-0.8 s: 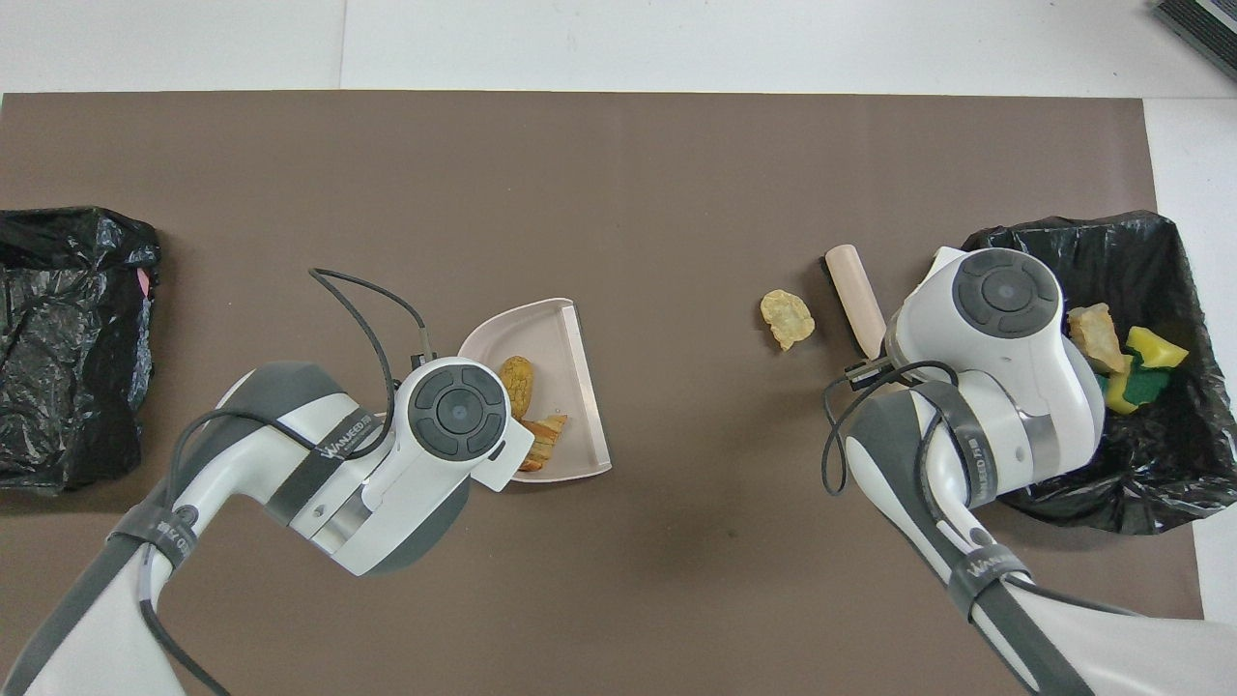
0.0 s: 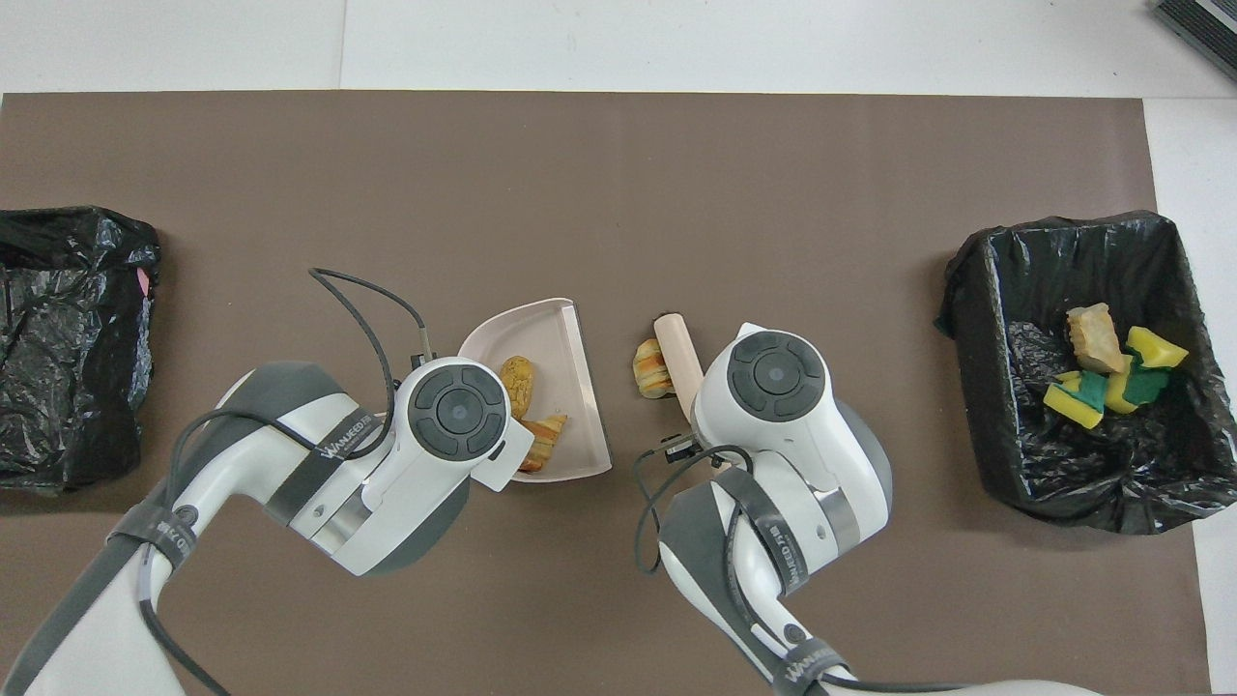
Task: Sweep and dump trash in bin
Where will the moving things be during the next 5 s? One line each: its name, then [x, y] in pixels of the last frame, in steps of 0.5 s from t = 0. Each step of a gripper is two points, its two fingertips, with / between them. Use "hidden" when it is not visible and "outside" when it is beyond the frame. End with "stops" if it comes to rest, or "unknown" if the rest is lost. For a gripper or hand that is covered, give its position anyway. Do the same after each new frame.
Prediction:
pale pink dustpan: [510, 396] [510, 396] [510, 396] [509, 396] [506, 394] [454, 364] [360, 335] [265, 313] [89, 290] [4, 280] hidden
beige hand brush: [703, 418] [615, 472] [588, 485] [628, 483] [668, 485] [629, 553] [559, 585] [550, 583] stops
striped croissant piece: [653, 367] [557, 432] [536, 439] [552, 433] [562, 433] [519, 403] [435, 376] [347, 354] [169, 336] [2, 331] hidden
striped bread roll: [541, 439] [528, 432] [514, 425] [519, 424] [518, 422] [467, 397] [378, 368] [287, 348] [110, 328] hidden hidden
golden fried nugget: [516, 383] [516, 382] [512, 379] [511, 378] [508, 375] [454, 347] [362, 316] [268, 296] [89, 273] hidden [6, 376]
robot's left gripper: [430, 427]/[426, 403] [430, 427]/[426, 403] [430, 427]/[426, 403] [430, 427]/[426, 403] [428, 423]/[424, 399] [377, 398]/[371, 373] [272, 370]/[266, 342] [59, 337]/[49, 308] outside outside outside
robot's right gripper: [720, 438]/[703, 444] [633, 496]/[615, 504] [610, 511]/[593, 520] [656, 498]/[638, 506] [689, 518]/[669, 524] [650, 593]/[628, 594] [569, 619]/[549, 621] [566, 611]/[527, 613] [596, 587]/[515, 598] [716, 499]/[628, 528] [867, 397]/[788, 441]

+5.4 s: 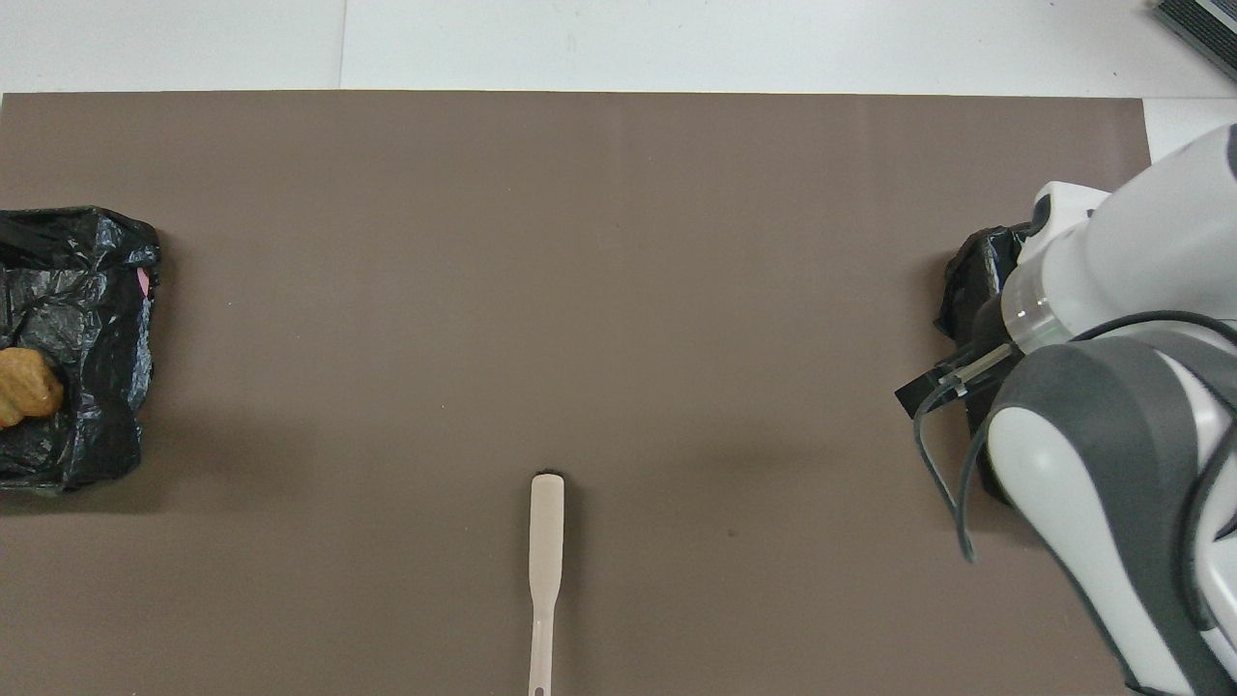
pale pink dustpan: hidden hidden [116, 236] [342, 242] [486, 266] [531, 285] [562, 292] stops
robot's left gripper: outside outside outside [296, 316]/[277, 296] [466, 349]/[441, 342] [561, 358]/[537, 357] [575, 345]/[533, 344] [517, 294]/[437, 300] [319, 323]/[218, 325] [151, 355]/[37, 353] [132, 350]/[15, 345]
robot's right gripper: [988, 357]/[911, 400] [1125, 303]/[1032, 325] [1142, 333]/[1041, 337] stops

